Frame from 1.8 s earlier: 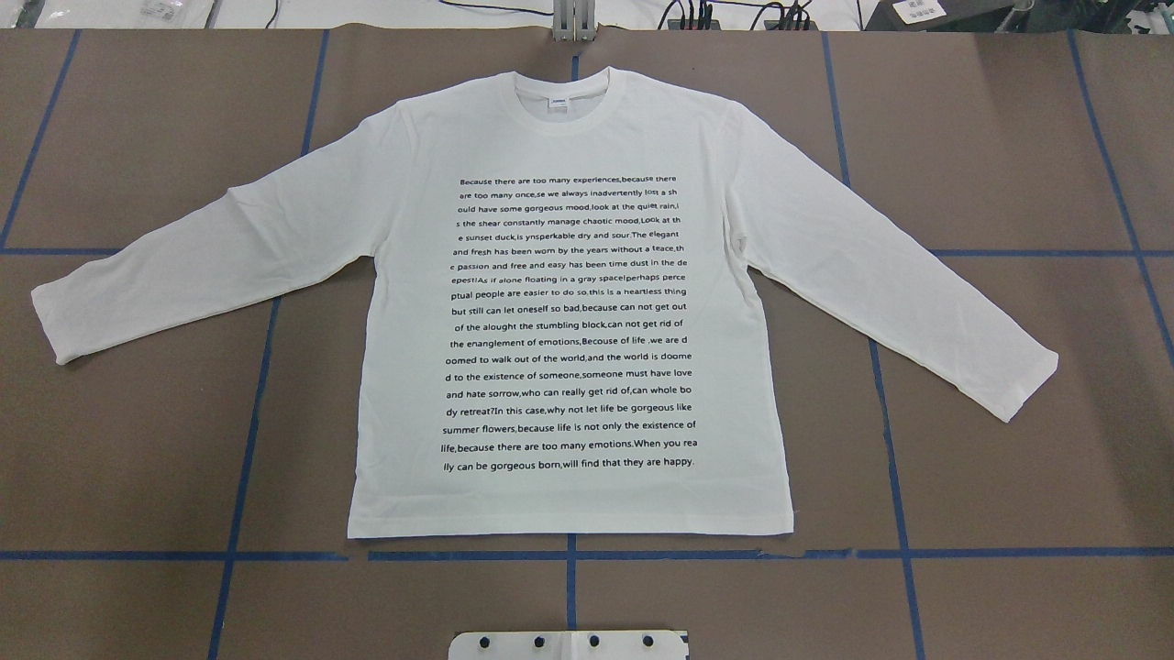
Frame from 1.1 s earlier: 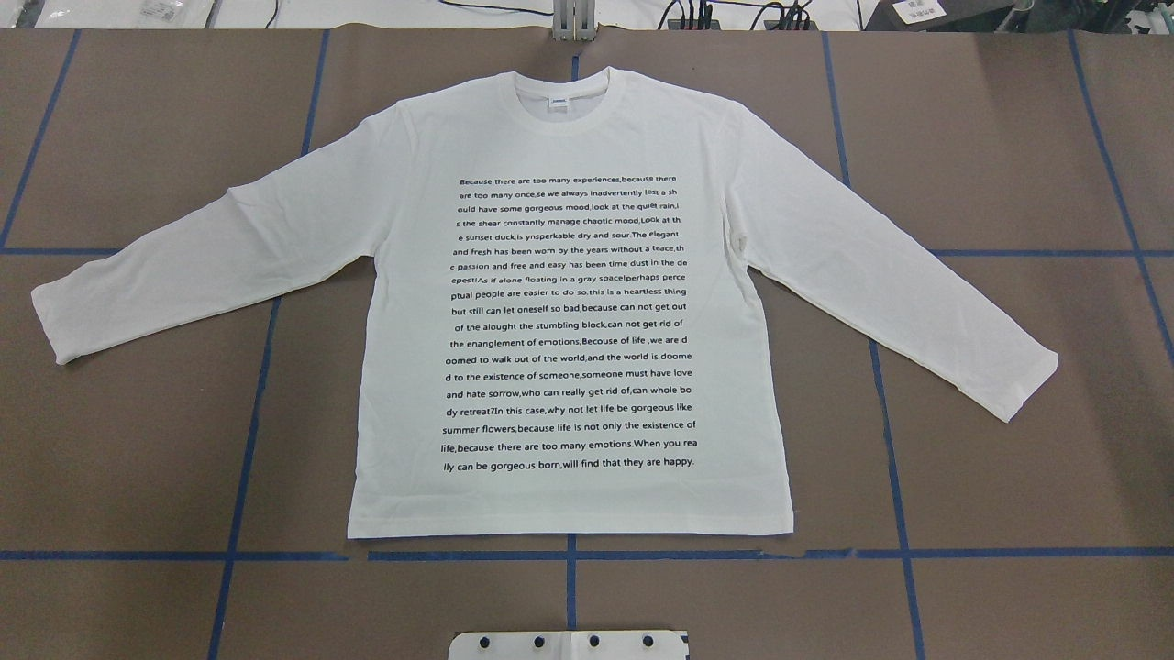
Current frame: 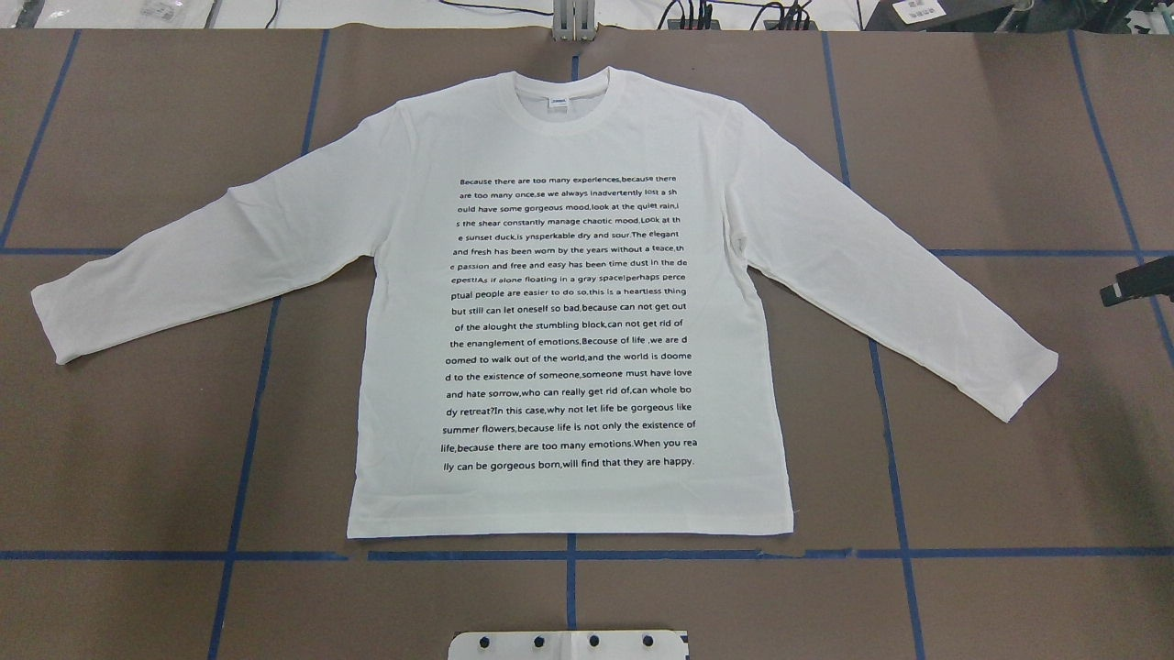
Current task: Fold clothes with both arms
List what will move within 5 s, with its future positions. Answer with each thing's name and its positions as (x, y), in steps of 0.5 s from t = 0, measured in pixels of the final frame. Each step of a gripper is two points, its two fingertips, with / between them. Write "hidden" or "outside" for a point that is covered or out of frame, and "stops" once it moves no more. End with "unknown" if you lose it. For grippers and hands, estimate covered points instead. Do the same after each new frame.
white long-sleeve shirt: (560, 297) (560, 297) (560, 297) (560, 297) (560, 297) (561, 296) (551, 293) (539, 291) (526, 294) (515, 300) (514, 302)
robot's right gripper: (1110, 298)/(1172, 294) (1047, 351)/(1109, 345) (1023, 367)/(1084, 358) (1019, 377)/(1077, 368) (1020, 378)/(1057, 372) (1029, 360)/(1031, 359) (999, 299)/(1000, 299) (822, 143)/(823, 143) (602, 37)/(604, 38) (454, 92)/(457, 93) (454, 172)/(456, 173)

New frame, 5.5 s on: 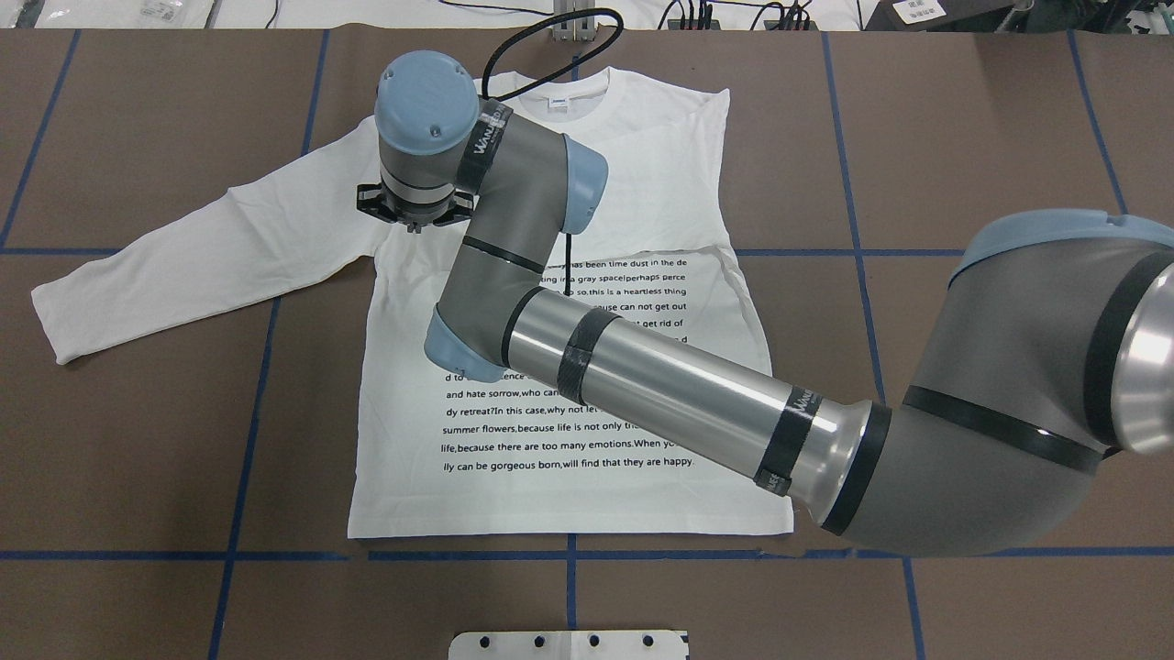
robot's left gripper: outside outside outside outside outside/(4, 284) outside/(59, 292) (11, 310)/(76, 308) (7, 317)/(72, 314) (6, 320)/(72, 318) (22, 323)/(69, 321) (48, 317)/(64, 317)
robot's right gripper: (413, 225)/(416, 225) (347, 199)/(399, 202) (360, 168)/(436, 175) (552, 163)/(629, 162) (771, 177)/(850, 161) (821, 186)/(899, 169) (818, 195)/(896, 179) (810, 202)/(887, 187) stops

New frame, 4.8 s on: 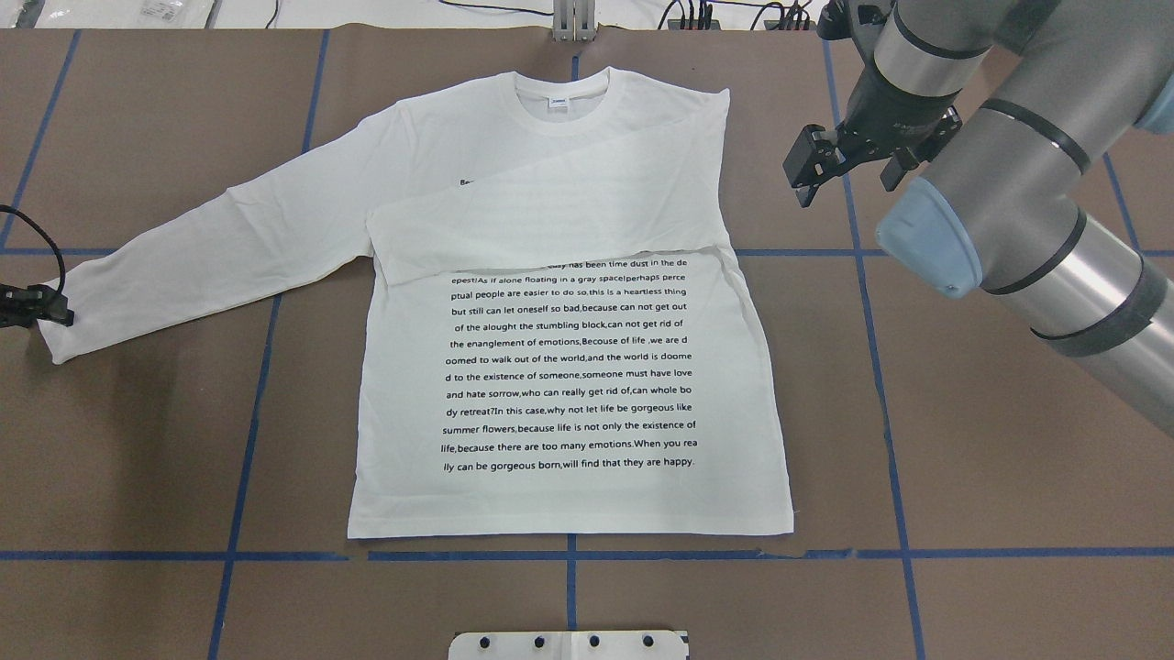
white long-sleeve shirt: (514, 302) (518, 302) (524, 303) (545, 306) (559, 309) (567, 312) stops
robot's left gripper: (30, 322)/(69, 320) (66, 308)/(67, 308) (128, 273)/(129, 272) (270, 167)/(272, 167) (447, 29)/(449, 28) (622, 52)/(623, 51) (645, 121)/(646, 120) (685, 191)/(687, 191) (687, 220)/(711, 210) (636, 228)/(701, 201) (513, 262)/(579, 242)
robot's right gripper: (804, 201)/(881, 186) (805, 200)/(882, 185) (819, 204)/(896, 190) (874, 253)/(952, 239) (908, 287)/(981, 273) (910, 290)/(983, 276) (898, 286)/(972, 276) (896, 285)/(970, 275) (895, 285)/(970, 276) (880, 285)/(954, 278) (769, 346)/(841, 347)

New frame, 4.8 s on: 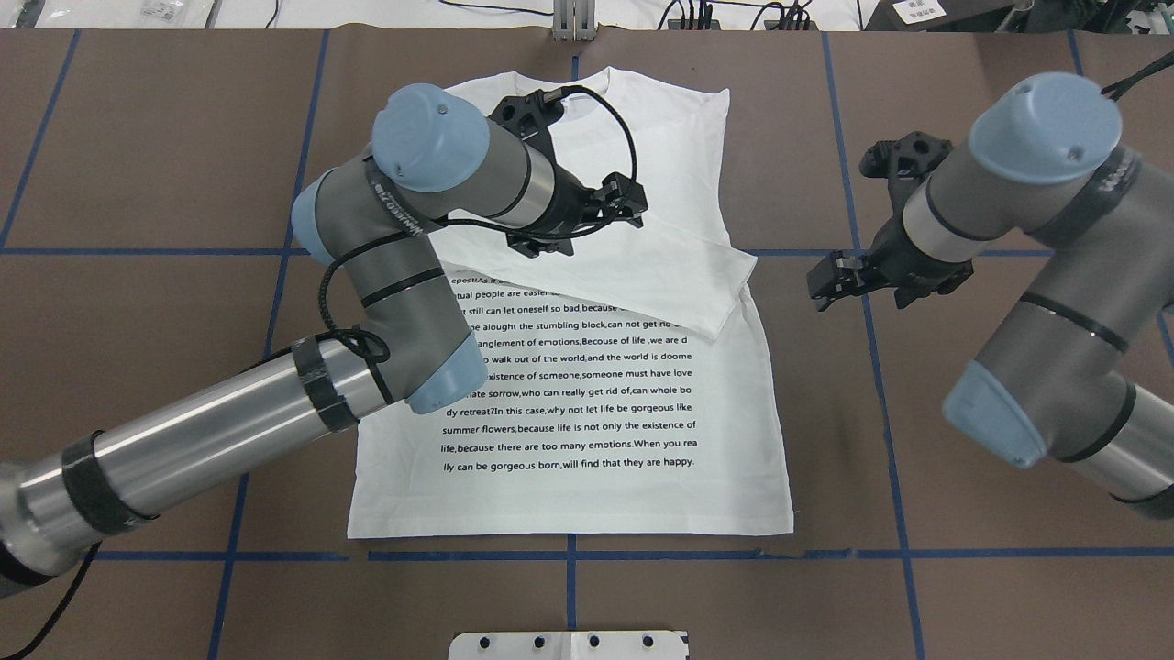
robot's left gripper: (569, 247)/(632, 223) (414, 293)/(483, 280) (313, 332)/(385, 322) (310, 337)/(382, 327) (310, 337)/(382, 328) (311, 338)/(384, 328) (310, 339)/(383, 329) (311, 340)/(384, 330) (315, 339)/(387, 329) (359, 441)/(430, 425) (359, 517)/(431, 499)
robot's right gripper: (818, 308)/(891, 305) (724, 421)/(796, 425) (732, 507)/(804, 512) (750, 522)/(821, 525) (751, 525)/(810, 527) (756, 521)/(808, 524) (759, 518)/(808, 521) (767, 520)/(794, 521) (774, 519)/(776, 519) (760, 512)/(762, 512) (755, 503)/(757, 503)

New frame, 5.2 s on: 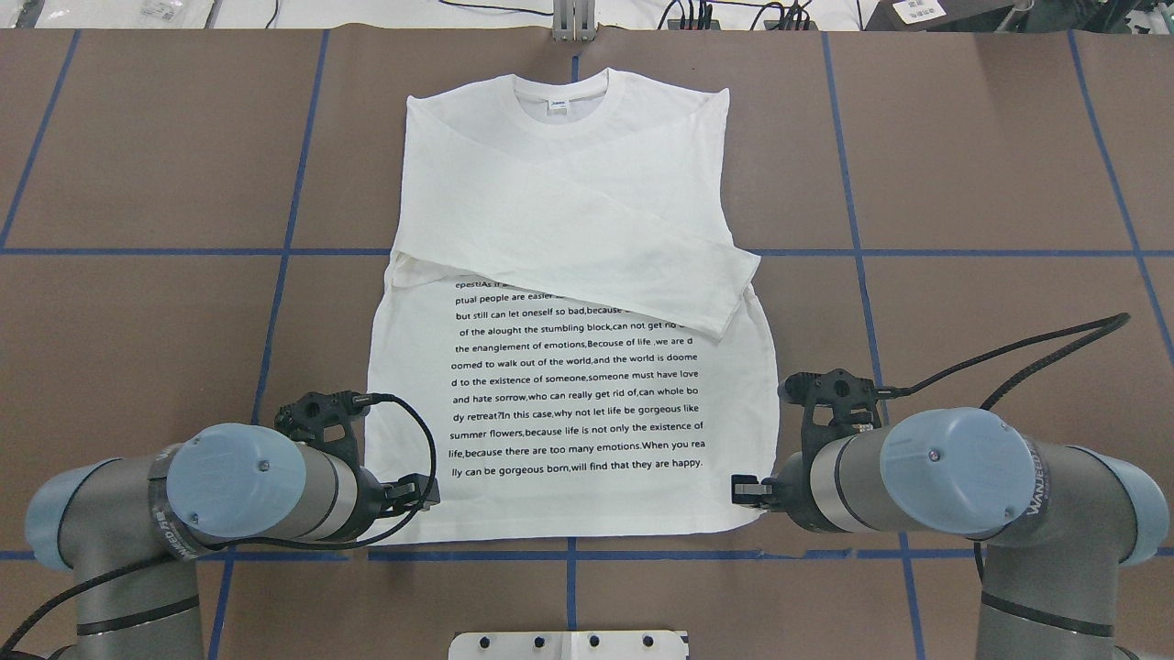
white long-sleeve shirt: (570, 317) (570, 317) (570, 317) (570, 317) (570, 317) (569, 356) (568, 399) (566, 427) (558, 363) (552, 320) (549, 305)
robot's left gripper: (352, 519)/(423, 501) (340, 521)/(411, 504) (341, 530)/(407, 515) (353, 533)/(404, 521) (379, 529)/(393, 526) (383, 527)/(386, 526) (358, 564)/(361, 563) (335, 653)/(339, 652) (326, 525)/(329, 524) (308, 341)/(311, 340) (324, 253)/(327, 252)
robot's right gripper: (754, 499)/(756, 499) (745, 493)/(748, 493) (746, 486)/(749, 487) (749, 481)/(752, 481) (751, 476)/(753, 476) (758, 467)/(761, 467) (797, 518)/(800, 519) (828, 593)/(830, 593) (780, 438)/(783, 439) (776, 282)/(778, 283) (748, 213)/(751, 214)

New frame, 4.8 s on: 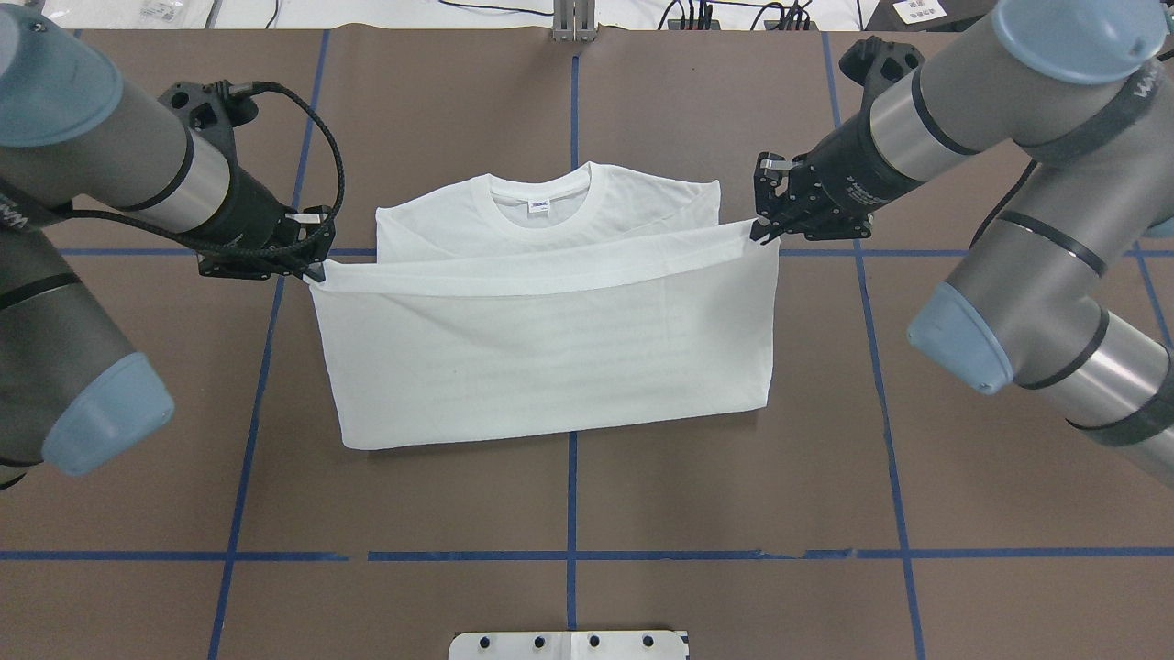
robot's left gripper: (315, 277)/(318, 276) (336, 232)/(338, 231) (357, 214)/(360, 213) (370, 202)/(372, 201) (375, 198)/(384, 195) (343, 185)/(385, 168) (325, 179)/(381, 156) stops
robot's right gripper: (756, 236)/(758, 237) (739, 184)/(741, 185) (726, 159)/(728, 160) (720, 155)/(722, 156) (699, 165)/(703, 167) (681, 167)/(735, 191) (717, 276)/(779, 298) (741, 375)/(805, 389) (694, 345)/(754, 359) (704, 339)/(756, 350) (729, 350)/(742, 353)

